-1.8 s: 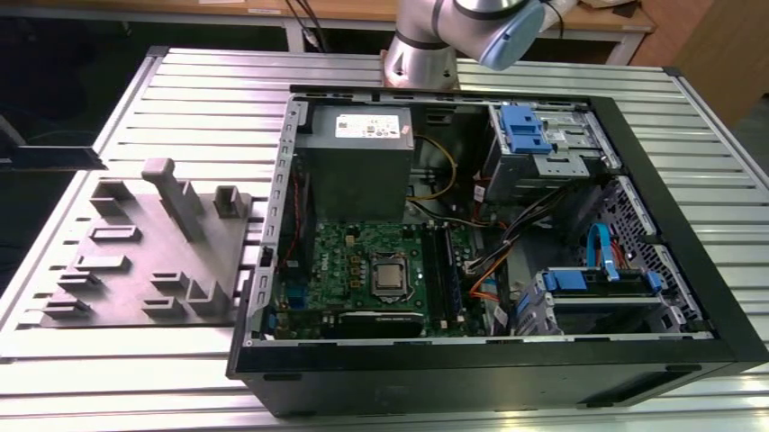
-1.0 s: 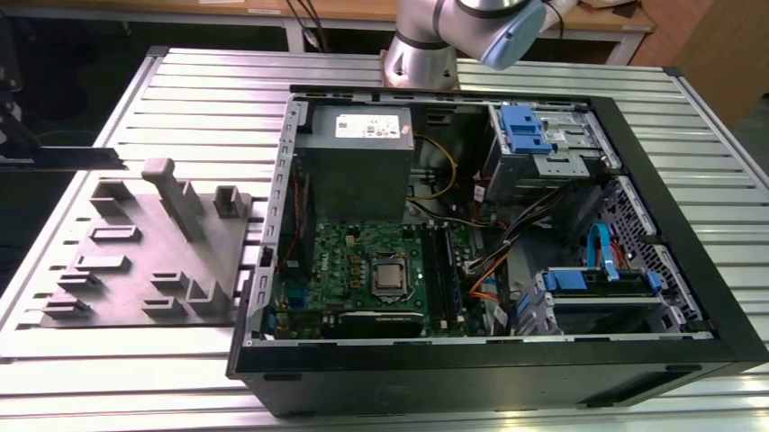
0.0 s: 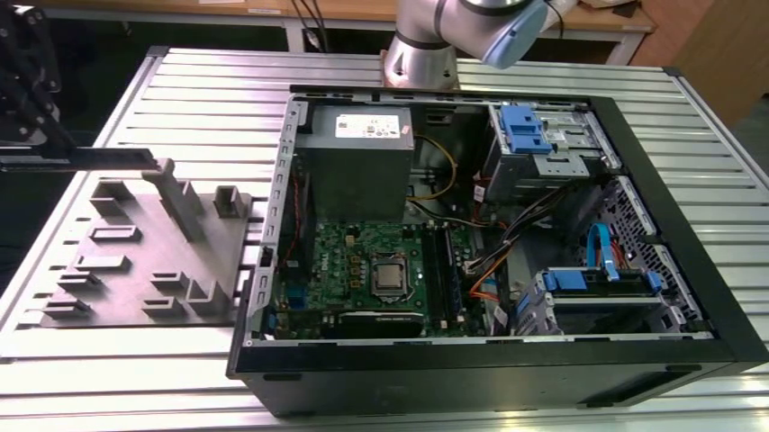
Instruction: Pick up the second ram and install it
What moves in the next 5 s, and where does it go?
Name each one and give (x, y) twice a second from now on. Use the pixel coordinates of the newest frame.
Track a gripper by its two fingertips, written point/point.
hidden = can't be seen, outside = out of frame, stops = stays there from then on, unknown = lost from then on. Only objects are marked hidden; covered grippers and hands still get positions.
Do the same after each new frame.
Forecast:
blue RAM stick: (69, 160) (87, 160) (105, 160) (123, 160) (141, 160) (159, 160) (178, 160) (197, 160) (216, 161) (233, 161) (252, 161)
gripper: (61, 173)/(61, 173) (80, 173)/(80, 173) (97, 172)/(97, 172) (115, 172)/(115, 172) (133, 172)/(133, 172) (151, 171)/(151, 171) (170, 171)/(170, 171) (188, 171)/(188, 171) (207, 170)/(207, 170) (225, 170)/(225, 170) (244, 170)/(244, 170)

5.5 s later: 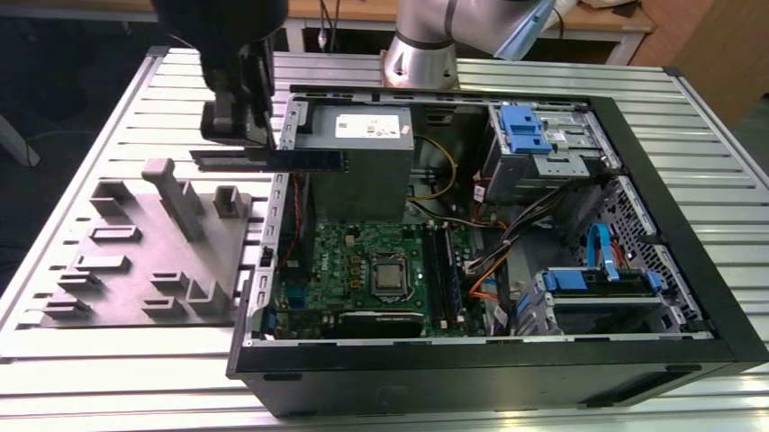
blue RAM stick: (270, 161) (285, 161) (300, 161) (315, 161) (330, 161) (346, 162) (361, 162) (376, 162) (392, 163) (405, 164) (413, 166)
gripper: (261, 169)/(261, 169) (277, 169)/(277, 169) (292, 169)/(292, 169) (307, 169)/(307, 169) (323, 169)/(323, 169) (339, 168)/(339, 168) (355, 168)/(355, 168) (371, 168)/(371, 168) (386, 169)/(386, 169) (400, 169)/(400, 169) (407, 170)/(407, 170)

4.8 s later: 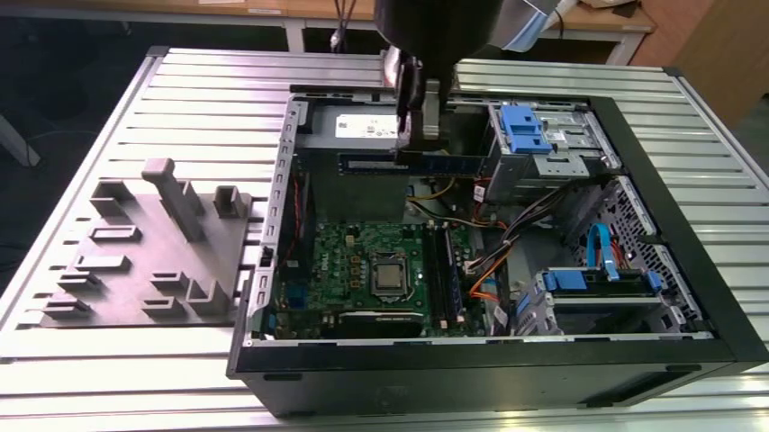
blue RAM stick: (413, 164) (413, 169) (412, 173) (411, 178) (410, 184) (412, 188) (417, 190) (418, 195) (418, 200) (418, 205) (418, 210)
gripper: (406, 169)/(406, 169) (407, 170)/(407, 170) (407, 175)/(407, 175) (406, 182)/(406, 182) (405, 188)/(405, 188) (407, 193)/(407, 193) (413, 196)/(413, 196) (416, 200)/(416, 200) (416, 206)/(416, 206) (415, 212)/(415, 212) (414, 216)/(414, 216)

